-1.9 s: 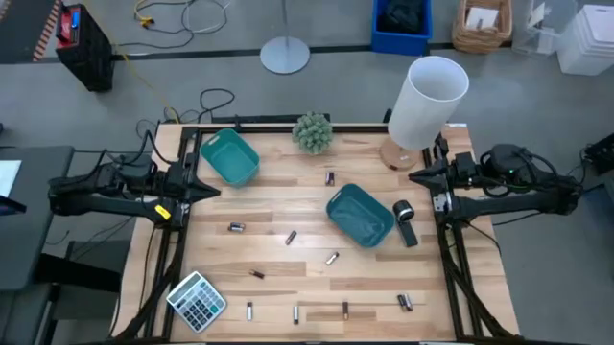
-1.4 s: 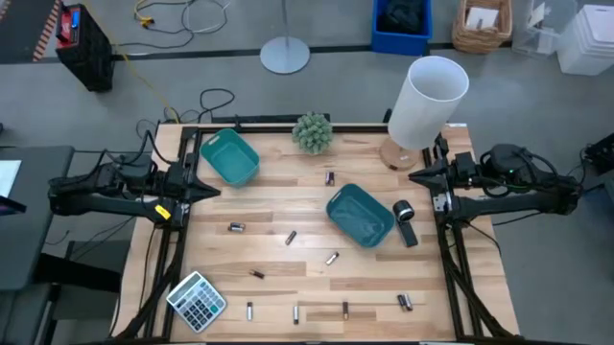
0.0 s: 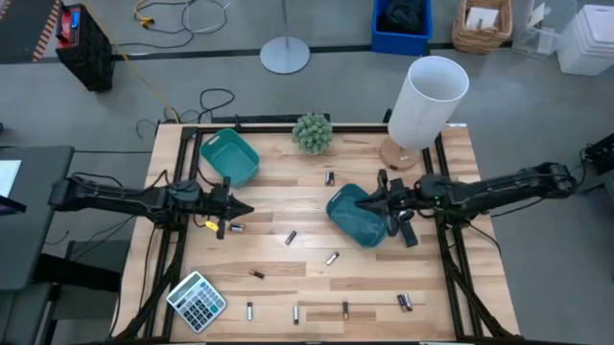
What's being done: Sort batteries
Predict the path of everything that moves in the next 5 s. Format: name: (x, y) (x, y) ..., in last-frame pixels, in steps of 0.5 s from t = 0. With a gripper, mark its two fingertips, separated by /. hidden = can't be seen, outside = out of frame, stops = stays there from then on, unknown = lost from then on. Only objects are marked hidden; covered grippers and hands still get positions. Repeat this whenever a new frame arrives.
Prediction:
robot's left gripper: (255, 209)/(255, 209) (261, 210)/(261, 210) (262, 215)/(262, 215) (262, 220)/(262, 220) stops
robot's right gripper: (354, 205)/(354, 203) (325, 200)/(325, 197) (298, 215)/(298, 212) (283, 242)/(282, 238) (305, 267)/(303, 259) (329, 265)/(325, 252) (333, 265)/(330, 252) (333, 268)/(330, 256) (332, 265)/(331, 260) stops

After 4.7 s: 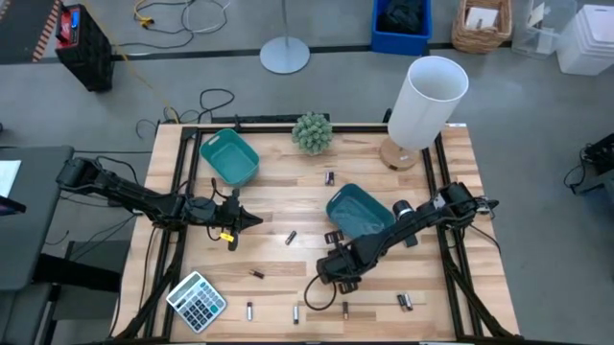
robot's left gripper: (263, 222)/(263, 222) (263, 222)/(263, 222) (263, 222)/(263, 222) (264, 222)/(264, 222) (266, 213)/(266, 213) (269, 203)/(269, 203) (268, 201)/(268, 201) (267, 199)/(267, 199) (271, 200)/(272, 202) (287, 211)/(289, 221) (291, 226)/(293, 236)
robot's right gripper: (330, 265)/(329, 261) (327, 266)/(326, 263) (328, 266)/(327, 263) (325, 262)/(324, 258) (340, 225)/(340, 222) (350, 204)/(350, 201) (348, 201)/(348, 198) (344, 207)/(344, 199) (343, 195)/(344, 181) (361, 174)/(365, 158) (363, 174)/(367, 158)

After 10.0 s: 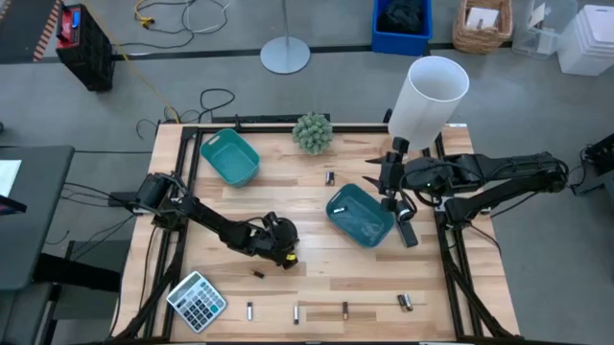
robot's left gripper: (289, 236)/(291, 241) (289, 238)/(290, 241) (290, 234)/(290, 236) (293, 216)/(294, 218) (278, 179)/(280, 182) (263, 151)/(265, 153) (255, 139)/(257, 141) (248, 132)/(250, 134) (246, 131)/(248, 133) (239, 140)/(241, 142) (235, 140)/(241, 145)

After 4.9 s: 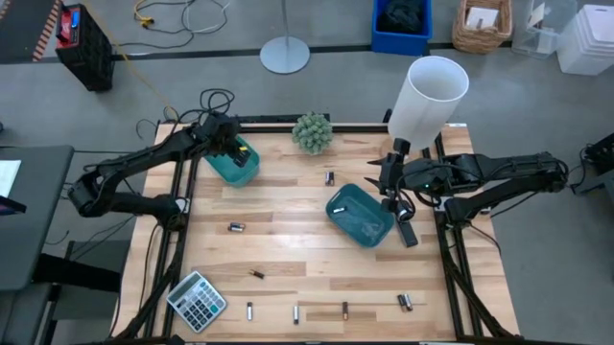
robot's left gripper: (235, 141)/(241, 145) (248, 146)/(254, 152) (256, 155)/(260, 161) (252, 174)/(256, 181) (256, 182)/(259, 190) (257, 182)/(259, 189) (257, 182)/(259, 189) (257, 182)/(259, 189) (259, 183)/(261, 190) (262, 185)/(265, 193) (263, 187)/(265, 194)
robot's right gripper: (364, 178)/(368, 163) (366, 179)/(370, 164) (362, 181)/(366, 167) (346, 198)/(348, 184) (348, 217)/(350, 202) (338, 212)/(340, 197) (317, 207)/(319, 192) (306, 219)/(305, 205) (289, 241)/(286, 227) (283, 279)/(276, 265) (298, 302)/(286, 290)

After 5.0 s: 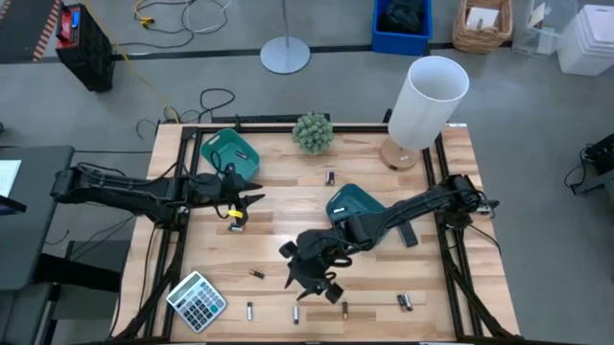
robot's right gripper: (298, 302)/(286, 290) (294, 310)/(283, 300) (300, 330)/(288, 321) (300, 321)/(290, 313) (299, 316)/(290, 308) (301, 314)/(293, 307) (300, 311)/(295, 306) (300, 310)/(296, 306) (300, 309)/(297, 306) stops

